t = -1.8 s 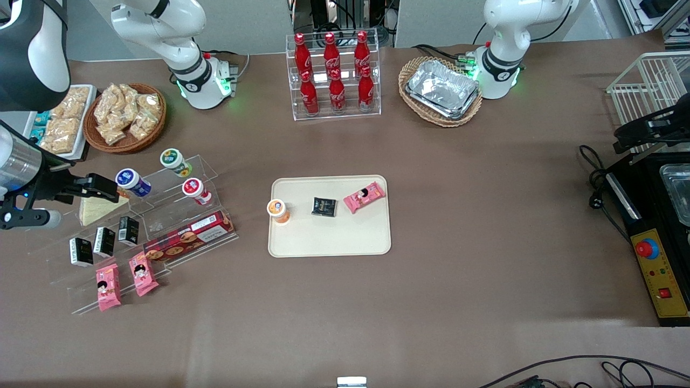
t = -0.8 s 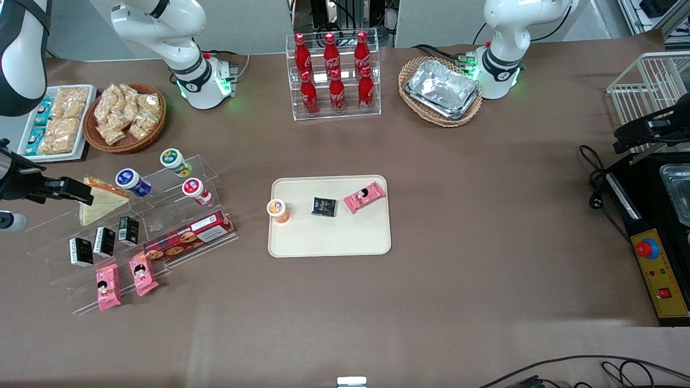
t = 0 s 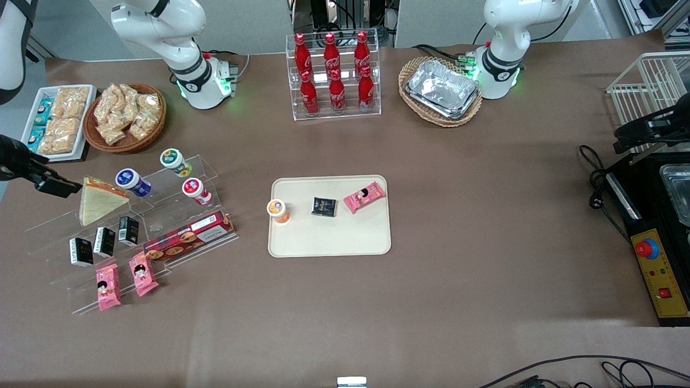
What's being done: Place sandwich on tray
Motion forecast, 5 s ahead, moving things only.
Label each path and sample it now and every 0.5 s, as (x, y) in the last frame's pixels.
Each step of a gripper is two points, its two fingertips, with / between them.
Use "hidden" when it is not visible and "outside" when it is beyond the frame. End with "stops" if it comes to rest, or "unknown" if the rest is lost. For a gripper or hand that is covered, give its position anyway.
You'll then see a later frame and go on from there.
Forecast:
triangular sandwich: (101, 200) (101, 200) (101, 200) (101, 200) (101, 200) (101, 200) (101, 200) (101, 201) (94, 200) (86, 201) (106, 200)
gripper: (49, 164)/(79, 188) (30, 160)/(59, 185) (35, 164)/(60, 186) (60, 169)/(80, 189) (80, 174)/(98, 193) (88, 177)/(105, 195) (89, 182)/(106, 199) (94, 188)/(105, 198) (93, 193)/(98, 196) (70, 190)/(75, 194) (104, 191)/(109, 196)

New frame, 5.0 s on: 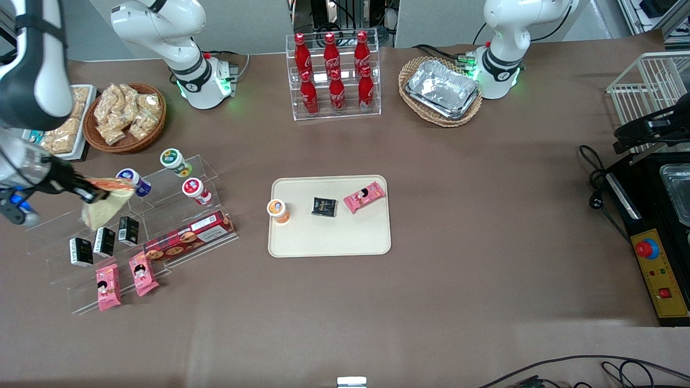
triangular sandwich: (106, 200) (189, 194) (260, 196) (300, 212) (313, 225) (319, 232) stops
gripper: (104, 191)/(109, 196) (193, 184)/(197, 190) (266, 187)/(269, 192) (304, 203)/(306, 209) (323, 226)/(324, 231) (324, 227)/(326, 237) (328, 217)/(333, 244) (330, 216)/(335, 244) (315, 196)/(325, 226) (275, 164)/(298, 189) (208, 153)/(241, 168)

